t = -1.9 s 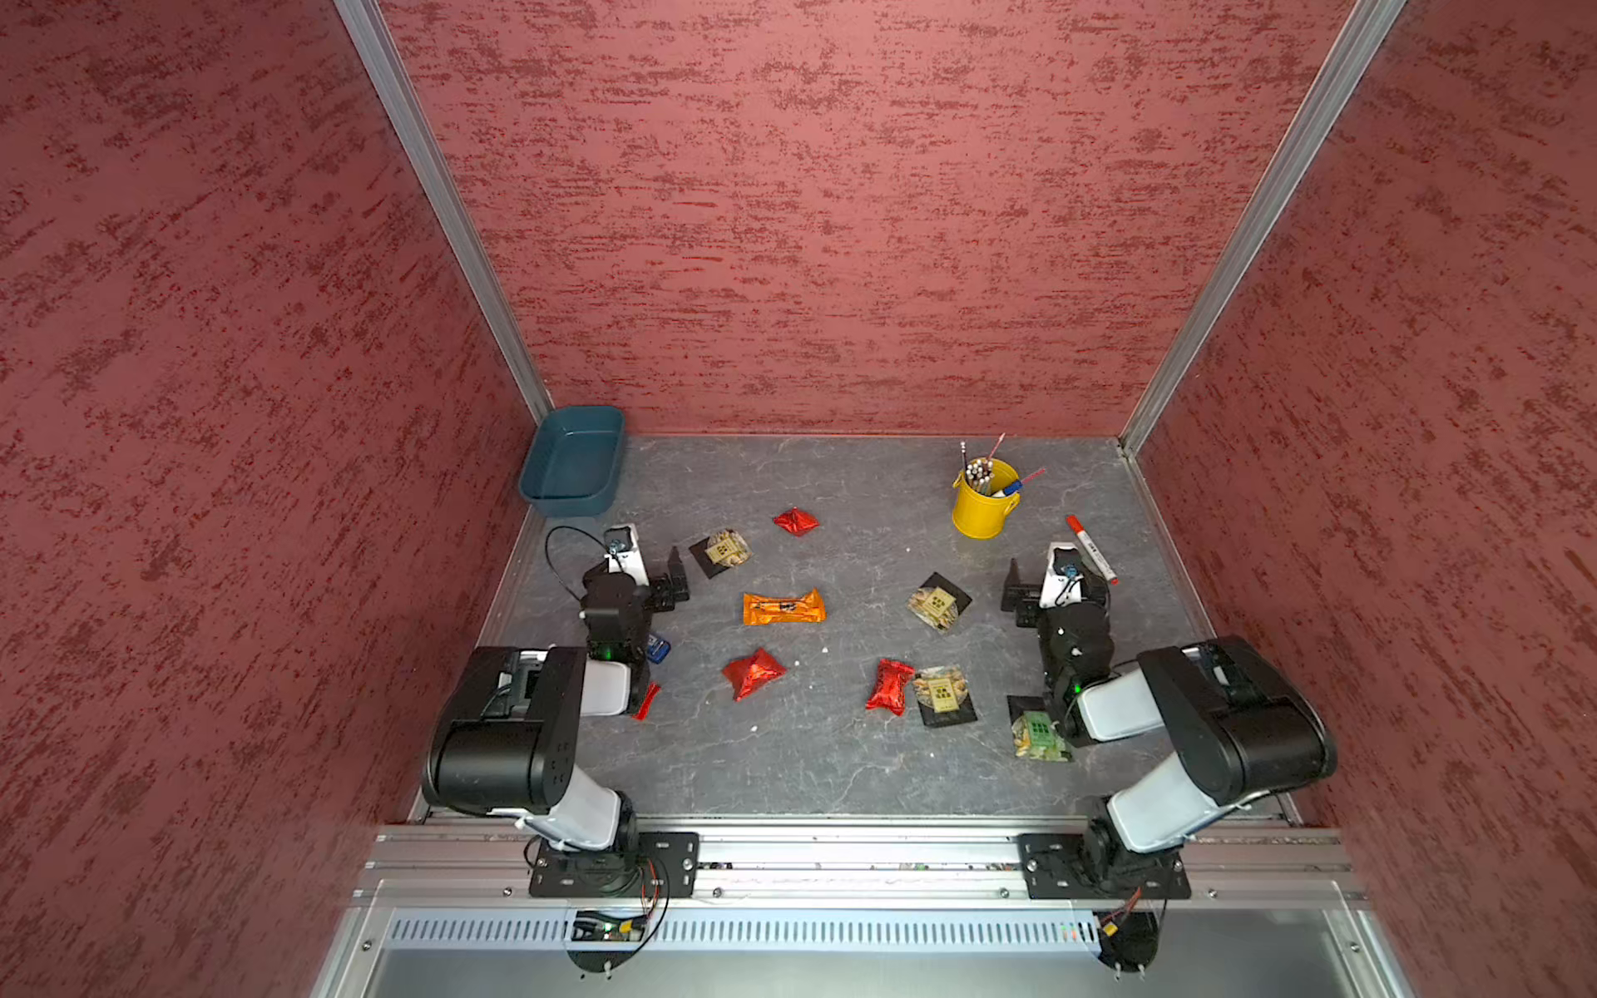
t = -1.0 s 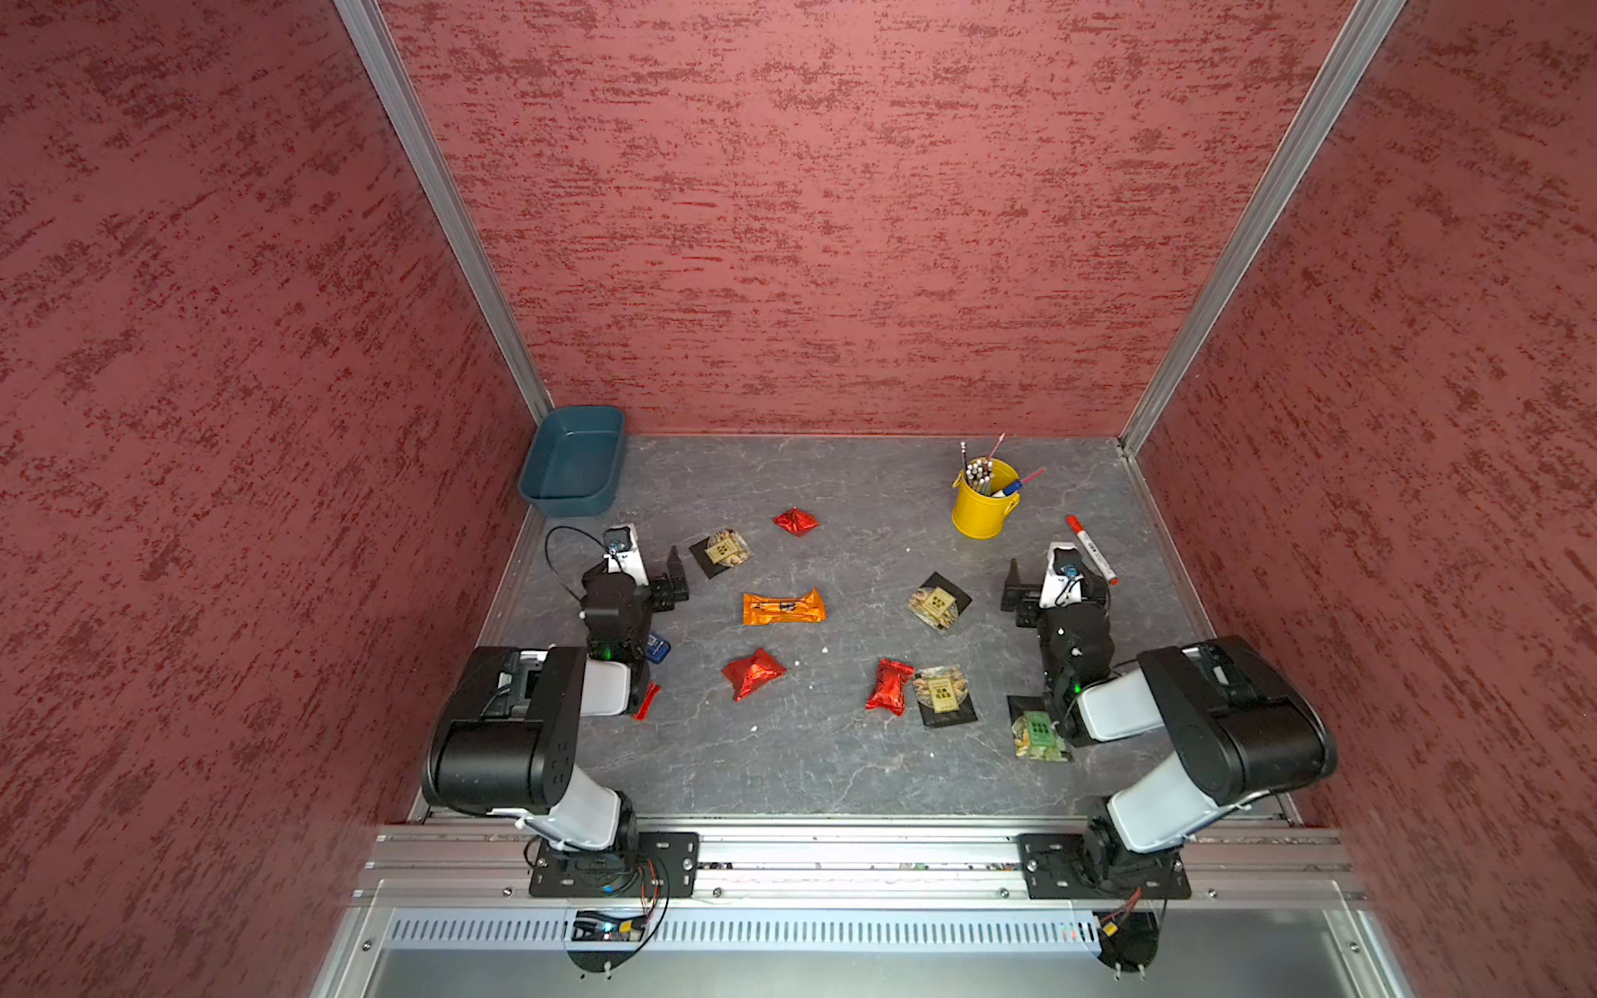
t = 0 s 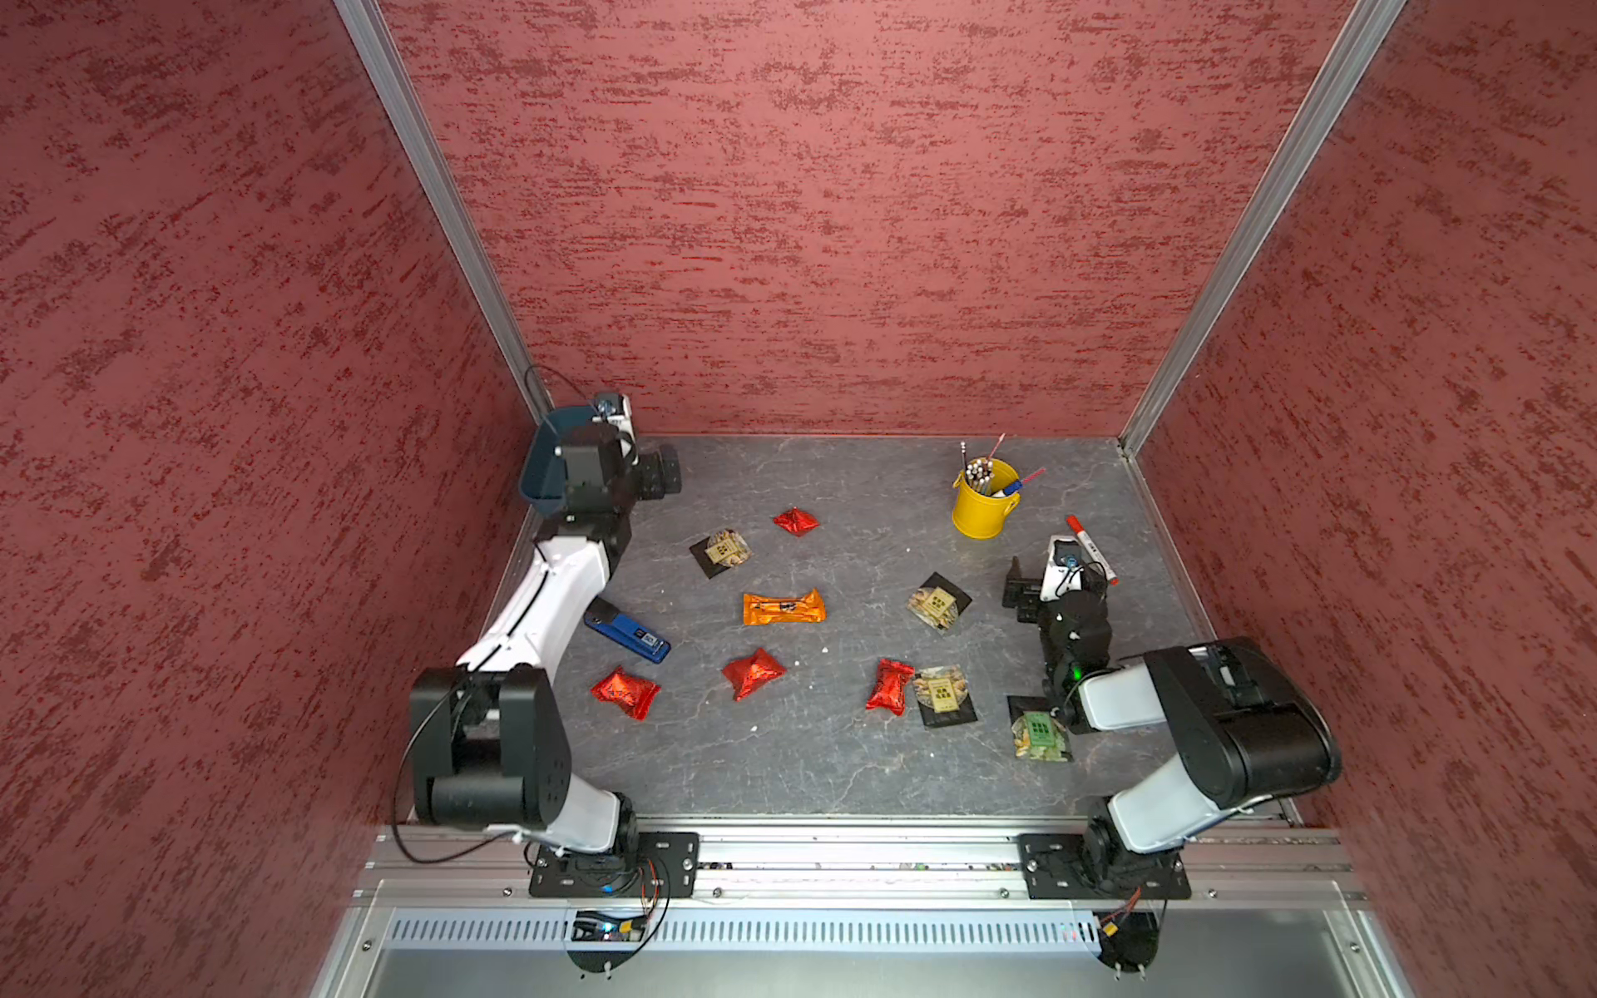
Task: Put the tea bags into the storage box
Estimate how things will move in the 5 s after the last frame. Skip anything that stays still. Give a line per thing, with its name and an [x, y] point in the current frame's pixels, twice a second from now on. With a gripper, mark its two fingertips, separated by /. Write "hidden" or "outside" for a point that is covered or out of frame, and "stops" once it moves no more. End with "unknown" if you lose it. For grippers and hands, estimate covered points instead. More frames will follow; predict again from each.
teal storage box: [574, 459] [574, 459] [574, 459] [574, 459] [574, 459] [579, 463] [585, 473] [592, 479] [616, 463] [723, 476] [828, 505]
robot's left gripper: [606, 454]/[669, 450] [585, 479]/[641, 466] [587, 490]/[640, 479] [586, 480]/[638, 469] [597, 481]/[644, 470] [617, 488]/[651, 481] [628, 493]/[641, 490] [635, 492]/[641, 491] [653, 462]/[658, 462] [752, 457]/[759, 458] [868, 502]/[876, 504]

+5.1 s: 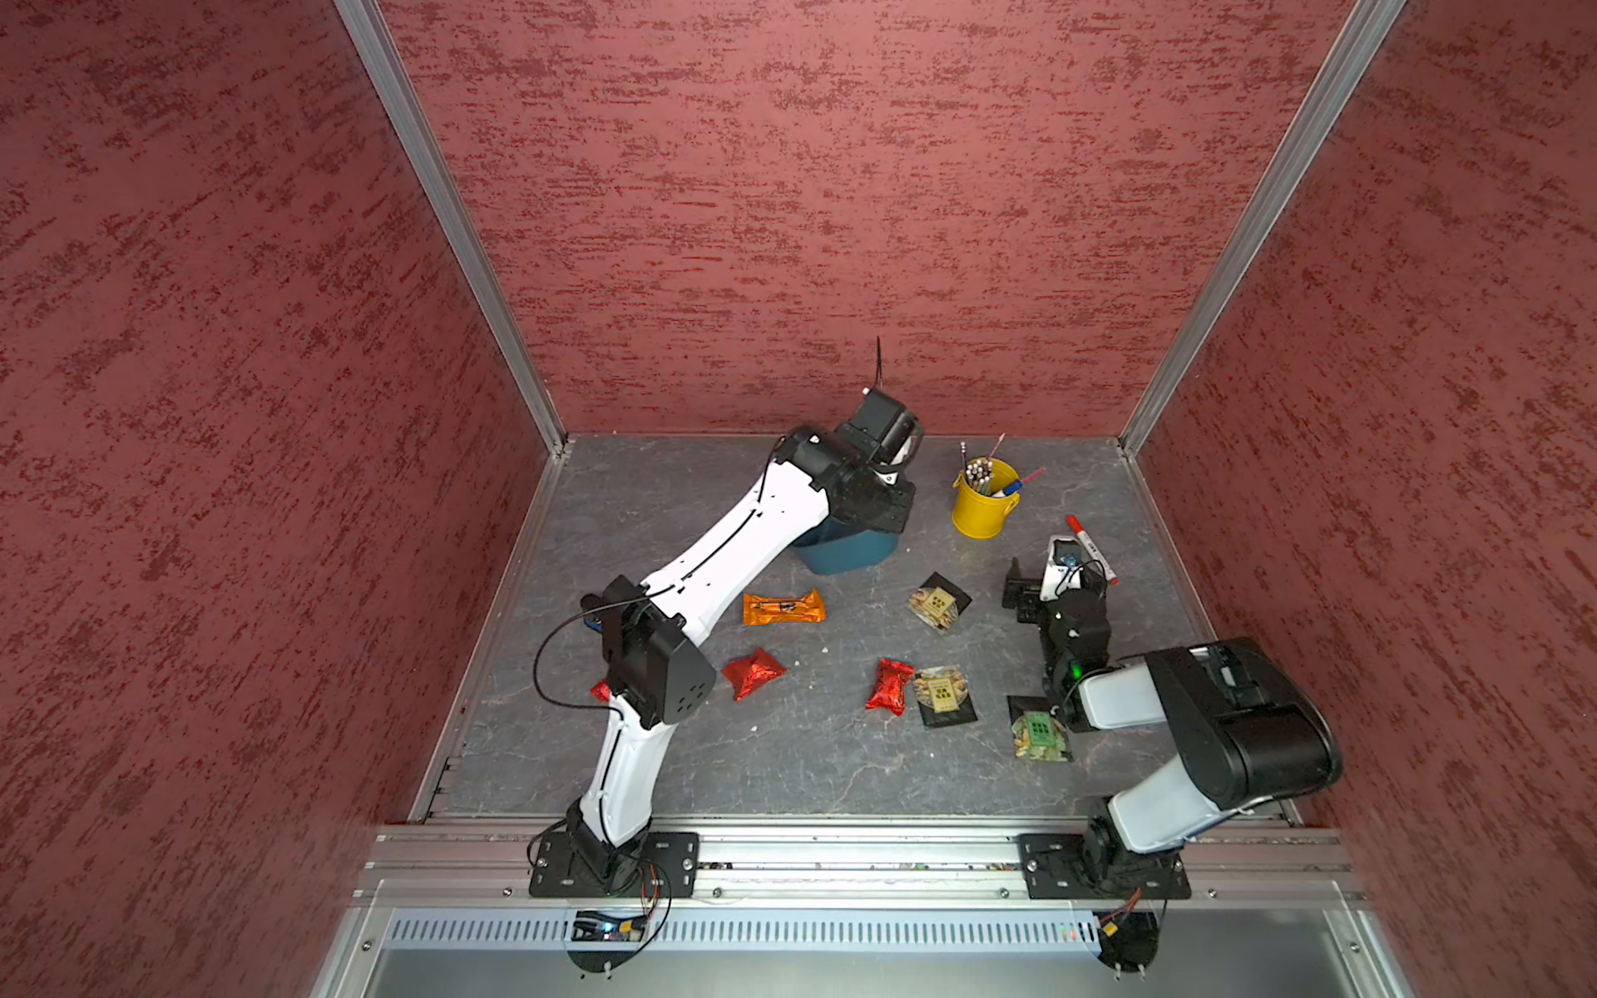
teal storage box: [846, 511] [868, 529] [891, 549] stops
robot's left gripper: [883, 513]/[891, 515] [907, 540]/[915, 541] [917, 566]/[935, 569] [890, 537]/[950, 551] [761, 523]/[821, 523] [768, 535]/[820, 524] [775, 531]/[822, 520] [782, 525]/[823, 518] [786, 533]/[815, 530] [788, 540]/[805, 538] [777, 524]/[795, 522]
robot's right gripper: [1017, 561]/[1078, 565] [1017, 561]/[1078, 565] [1017, 561]/[1078, 565] [1022, 561]/[1084, 566] [1043, 503]/[1112, 513] [1014, 575]/[1078, 591] [971, 630]/[1032, 640] [950, 643]/[1009, 653] [928, 662]/[986, 675] [903, 674]/[960, 685] [880, 687]/[925, 694]

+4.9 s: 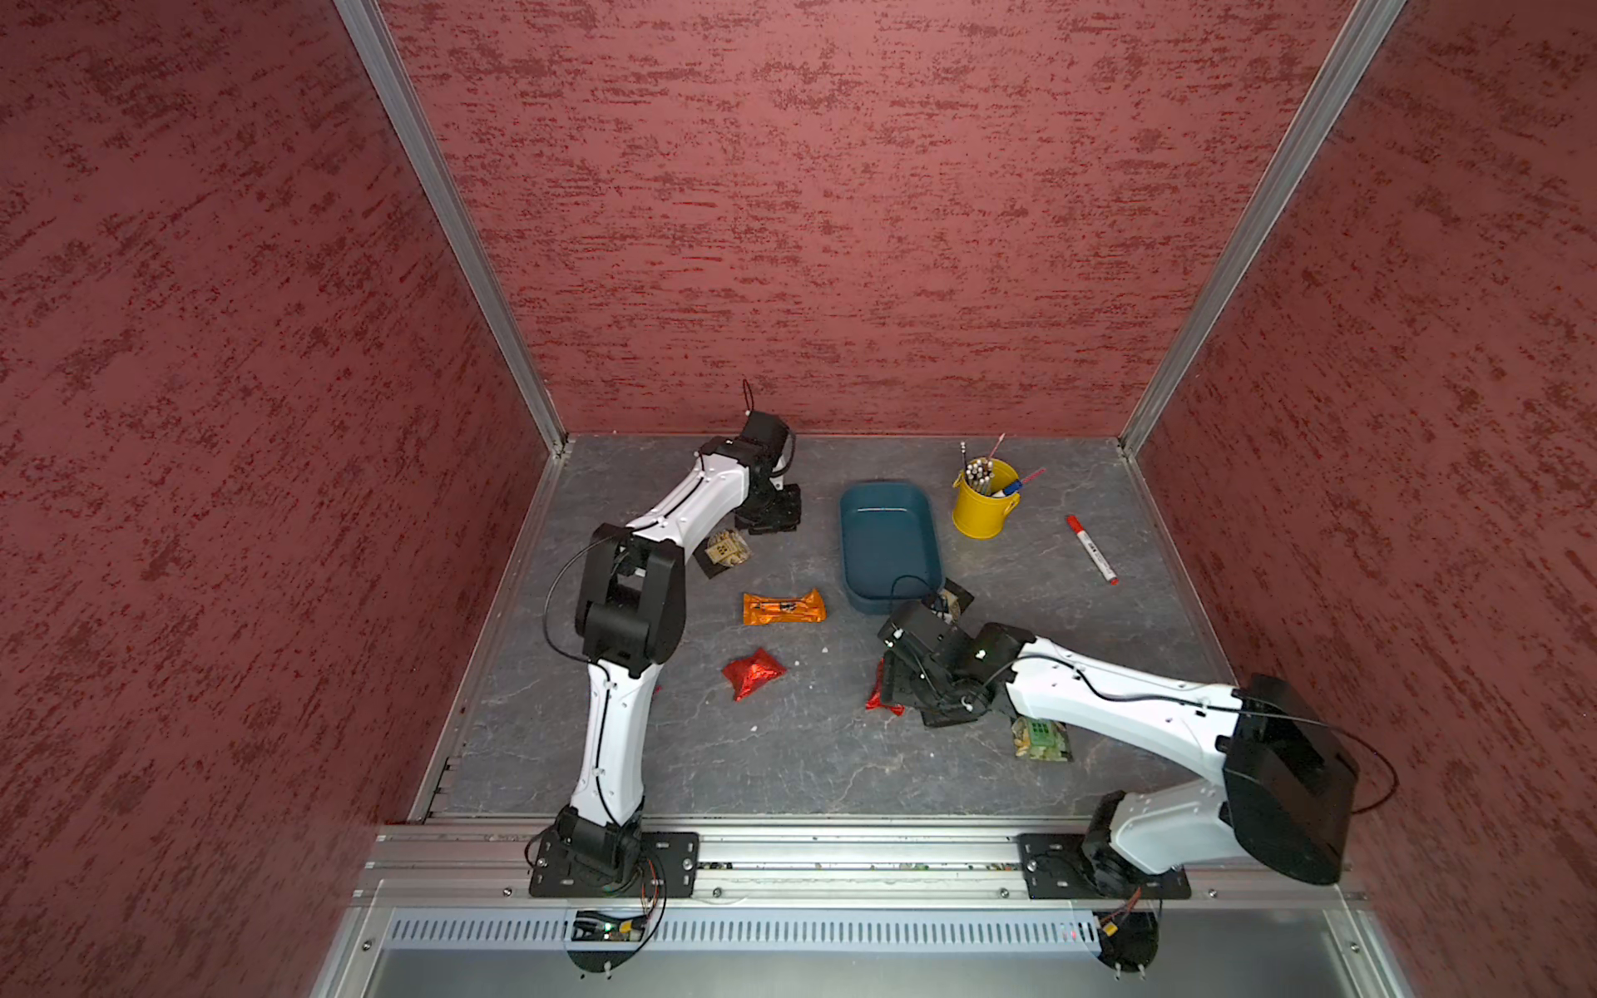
red tea bag: [891, 686] [891, 686] [891, 686] [891, 686] [906, 674] [910, 614] hidden [911, 556] stops
robot's left gripper: [777, 529]/[795, 527] [826, 515]/[846, 516] [856, 528]/[876, 530] [870, 541]/[893, 543] [863, 534]/[904, 536] [801, 481]/[853, 479] [730, 595]/[786, 593] [741, 601]/[797, 608] [749, 607]/[801, 629] [758, 597]/[807, 620] [758, 597]/[801, 616]
robot's right gripper: [882, 685]/[928, 692] [872, 692]/[910, 698] [875, 690]/[907, 695] [881, 687]/[900, 690] [896, 674]/[914, 677] [906, 619]/[923, 622] [896, 559]/[911, 561] [894, 539]/[915, 540] [886, 530]/[925, 533] [899, 504]/[943, 508] [905, 506]/[947, 510]

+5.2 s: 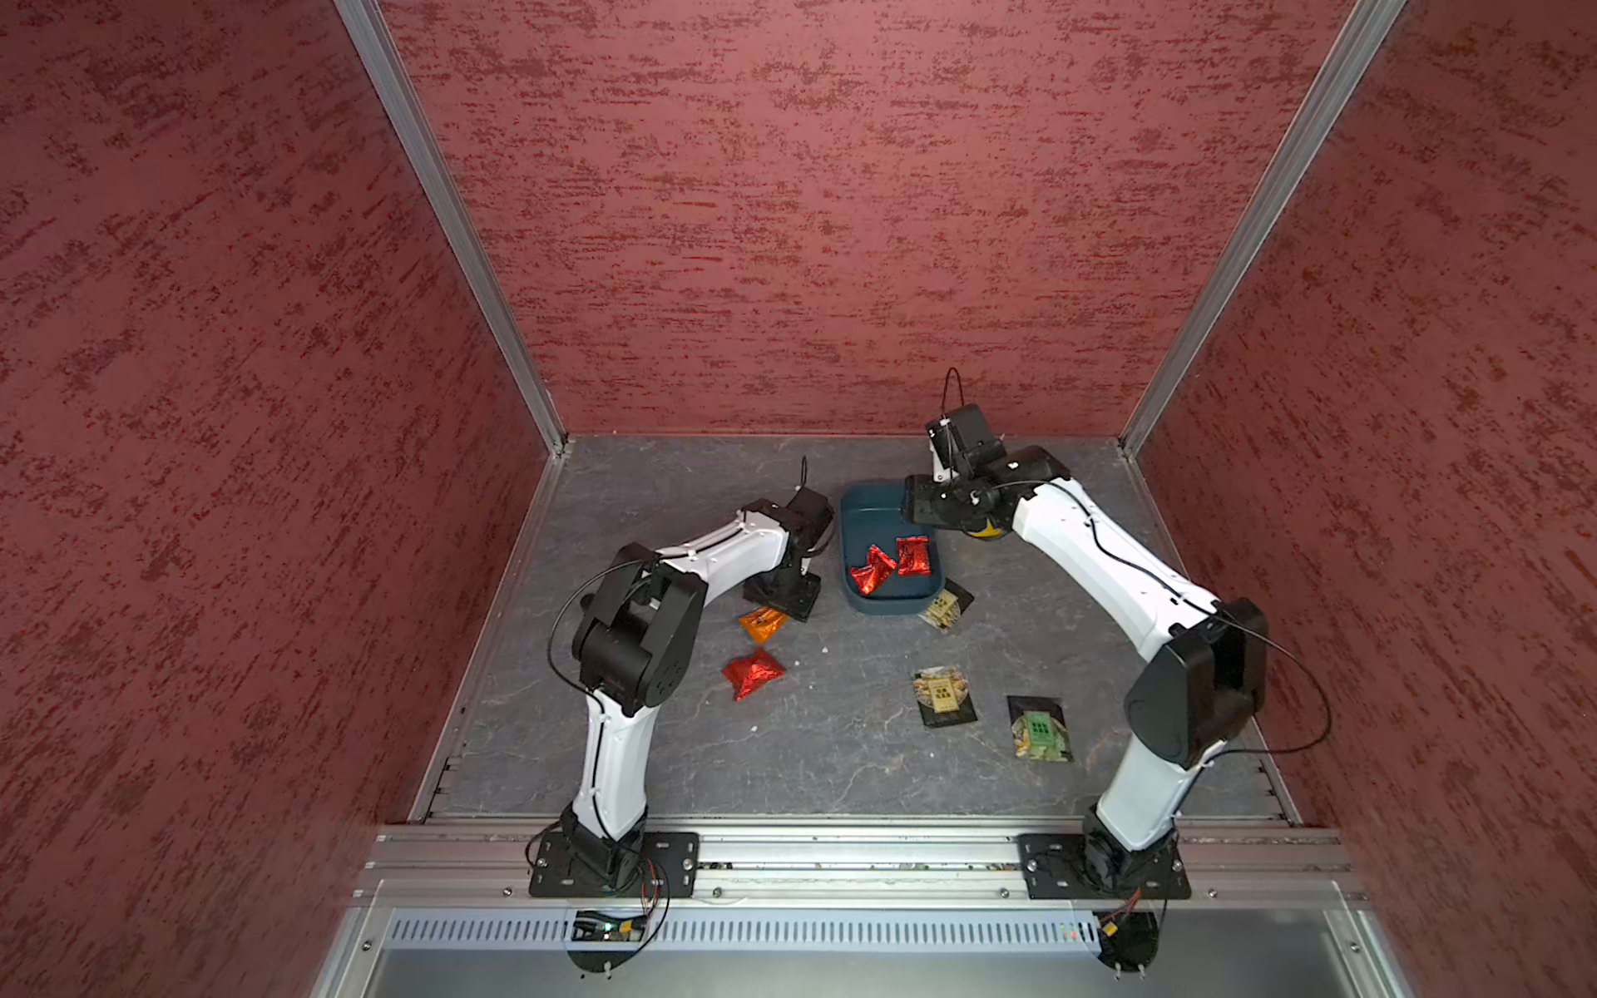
long orange tea bag: [774, 616] [778, 609] [783, 571] [851, 545] [873, 555] [883, 541] stops
robot's left gripper: [766, 602]/[799, 616] [776, 608]/[791, 613] [787, 558]/[801, 563] [863, 536]/[878, 540] [853, 524]/[898, 535] [825, 548]/[872, 558] [860, 651]/[890, 657] [879, 657]/[911, 660] [896, 675]/[928, 677] [899, 690]/[931, 691] [903, 687]/[933, 684]
robot's right gripper: [907, 507]/[946, 511] [917, 536]/[956, 544] [924, 550]/[962, 561] [948, 594]/[987, 610] [960, 618]/[1001, 636] [963, 650]/[1005, 668] [969, 684]/[988, 693] [970, 707]/[971, 707] stops

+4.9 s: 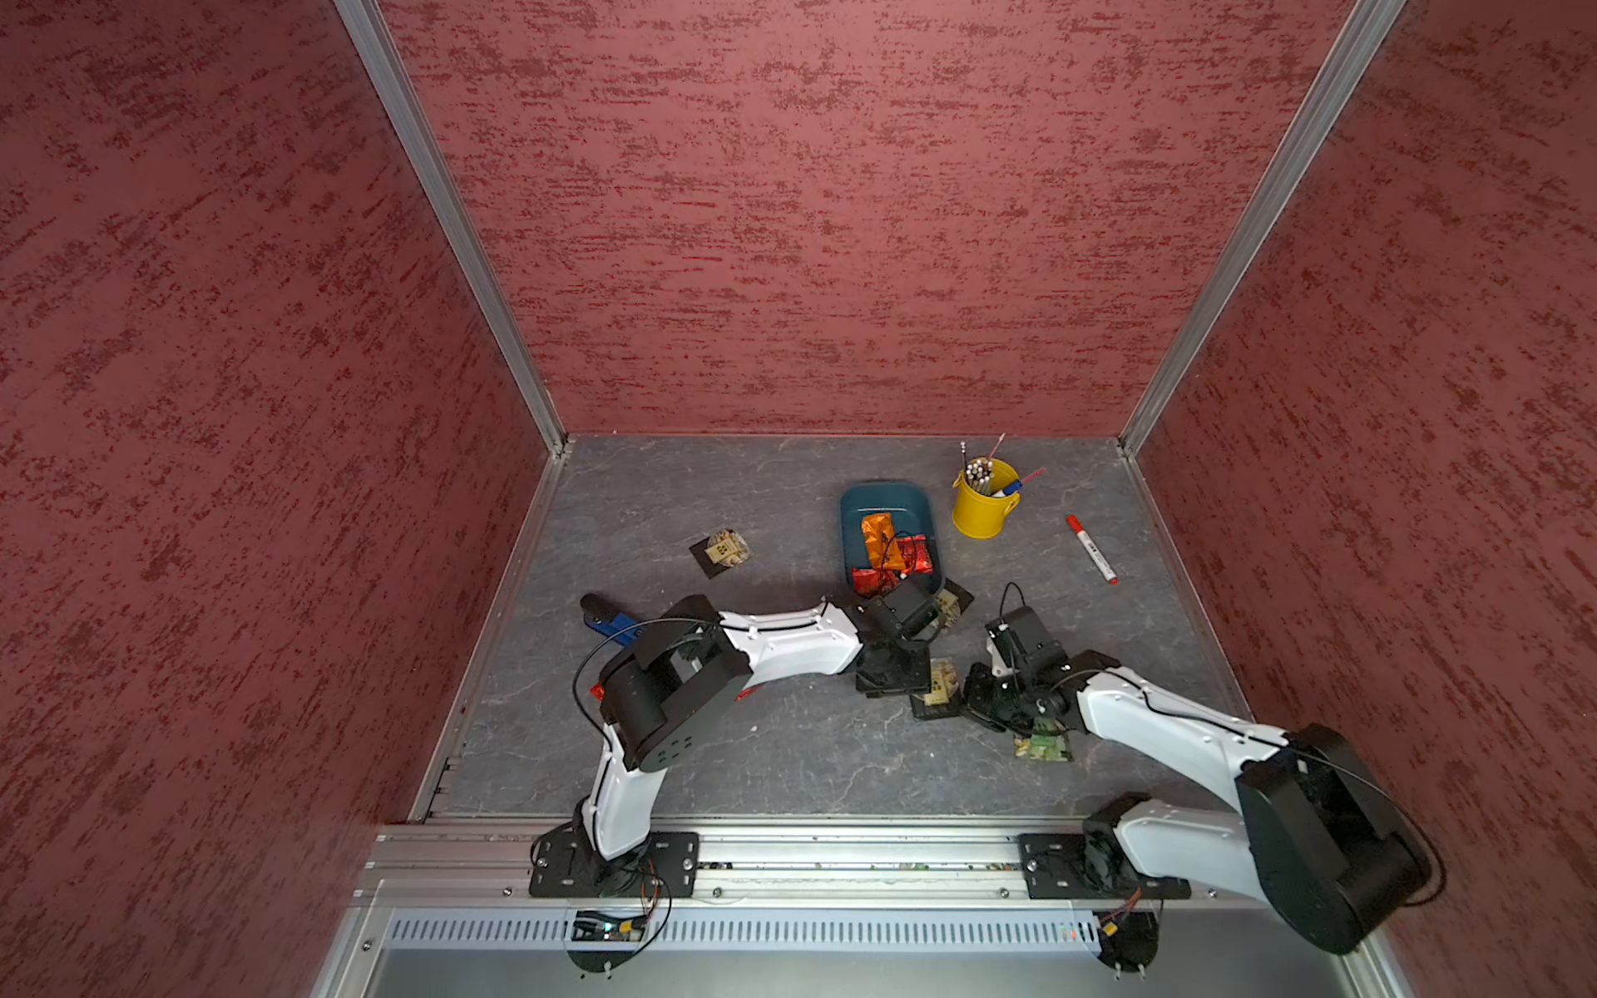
black and yellow tea bag: [936, 689] [938, 686] [941, 686] [940, 664] [932, 574] [915, 574] [899, 574] hidden [886, 576] stops
robot's left gripper: [898, 689]/[929, 687] [912, 686]/[935, 682] [920, 687]/[922, 687] [924, 675]/[926, 675] [906, 559]/[908, 559] [861, 560]/[886, 556] [856, 552]/[906, 549] [896, 630]/[946, 632] [937, 683]/[982, 682] [948, 684]/[993, 682] [956, 686]/[1001, 685]
robot's right gripper: [962, 712]/[963, 712] [962, 712]/[962, 712] [961, 711]/[962, 711] [1005, 664]/[1005, 664] [1042, 684]/[1043, 684] [1064, 712]/[1065, 713] [1069, 735]/[1070, 736] [1054, 733]/[1055, 734] [1050, 727]/[1051, 728] [1061, 726]/[1061, 727] [1068, 733]/[1068, 733]

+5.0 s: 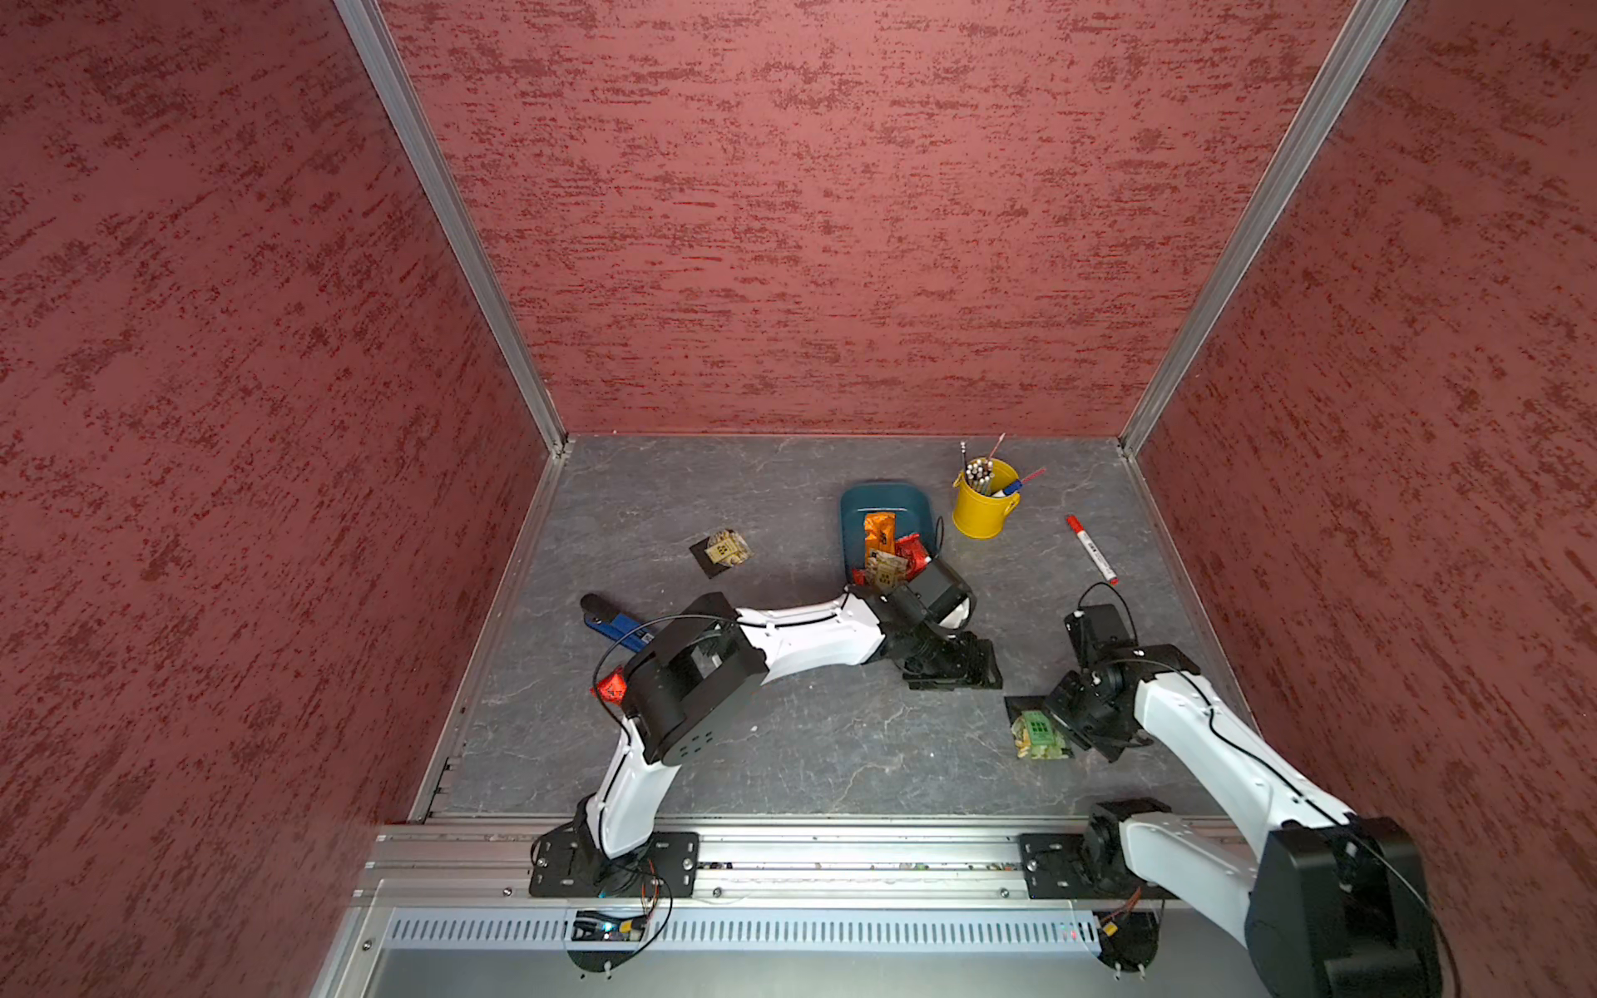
black and green tea bag: [1035, 726] [1035, 726] [1026, 711] [1021, 706] [1018, 704] [1018, 704] [1013, 689] [971, 584] [902, 544] [883, 559] [883, 559]
robot's left gripper: [955, 687]/[1001, 686] [964, 683]/[1009, 682] [966, 696]/[1006, 693] [976, 695]/[1016, 694] [992, 691]/[1030, 686] [1001, 694]/[1021, 691] [1004, 695]/[1006, 695] [955, 565]/[957, 564] [885, 530]/[887, 529] [851, 525]/[881, 511] [837, 545]/[868, 530]
robot's right gripper: [1068, 732]/[1068, 733] [1063, 736]/[1063, 737] [1050, 721]/[1051, 722] [1045, 716]/[1046, 717] [1042, 714]/[1042, 715] [1039, 713]/[1040, 714] [1054, 676]/[1055, 677] [1043, 645]/[1067, 665] [996, 637]/[1022, 661] [972, 620]/[993, 643] [954, 589]/[969, 609]

